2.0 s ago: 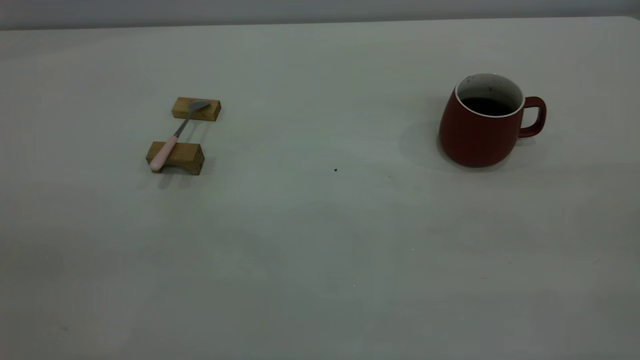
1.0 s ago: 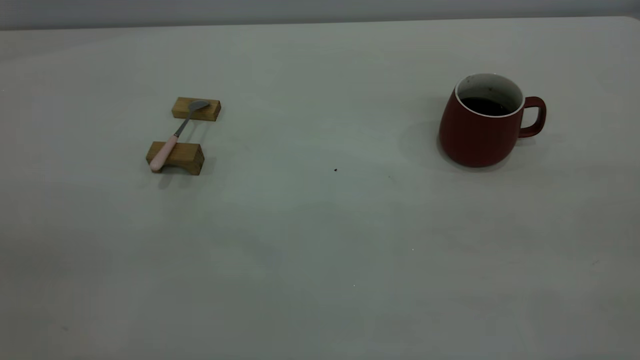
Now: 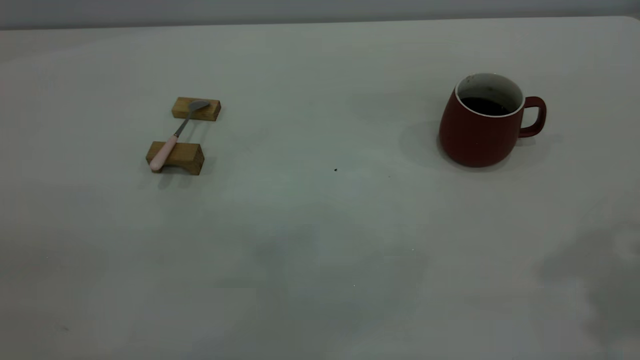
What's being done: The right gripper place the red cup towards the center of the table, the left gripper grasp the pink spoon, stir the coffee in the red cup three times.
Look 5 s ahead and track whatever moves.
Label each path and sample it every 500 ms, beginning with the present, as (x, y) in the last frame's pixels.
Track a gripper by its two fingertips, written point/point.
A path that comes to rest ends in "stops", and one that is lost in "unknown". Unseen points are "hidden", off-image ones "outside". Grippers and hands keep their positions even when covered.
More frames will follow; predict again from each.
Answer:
red cup: (485, 120) (485, 120) (485, 120) (465, 123) (446, 126) (400, 135) (361, 140) (346, 142) stops
robot's right gripper: outside (628, 91)/outside (565, 121)/(569, 80) (546, 132)/(543, 94) (505, 146)/(501, 108) (428, 158)/(428, 121) (374, 149)/(387, 116) outside outside outside outside

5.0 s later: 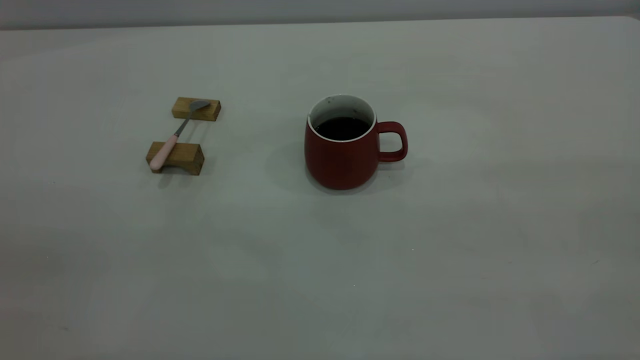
pink-handled spoon: (177, 135) (177, 135) (177, 135) (177, 135) (177, 135) (177, 135) (177, 135) (176, 133) (173, 125) (253, 40) (331, 42)
robot's left gripper: outside outside outside outside outside (113, 96)/(161, 91) (130, 140)/(173, 140) (146, 156)/(185, 156) (163, 157)/(174, 157) (243, 44)/(255, 31) outside

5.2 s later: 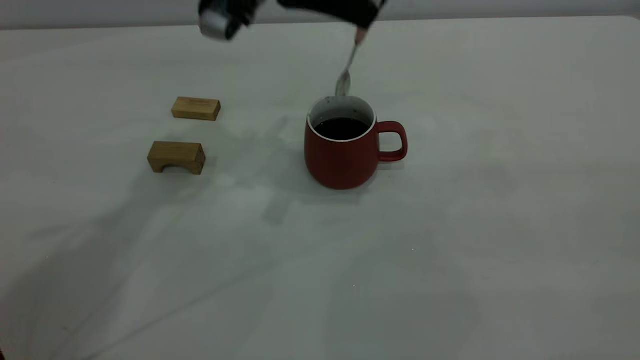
pink-handled spoon: (353, 56) (354, 109) (353, 107) (343, 116) (339, 124) (334, 131) (339, 137) (345, 141) stops
robot's left gripper: (377, 21)/(385, 8) (377, 90)/(383, 79) (390, 99)/(395, 88) (374, 86)/(379, 74) (347, 88)/(354, 77) (358, 114)/(366, 103) (328, 111)/(341, 98) (268, 47)/(295, 32) outside outside outside

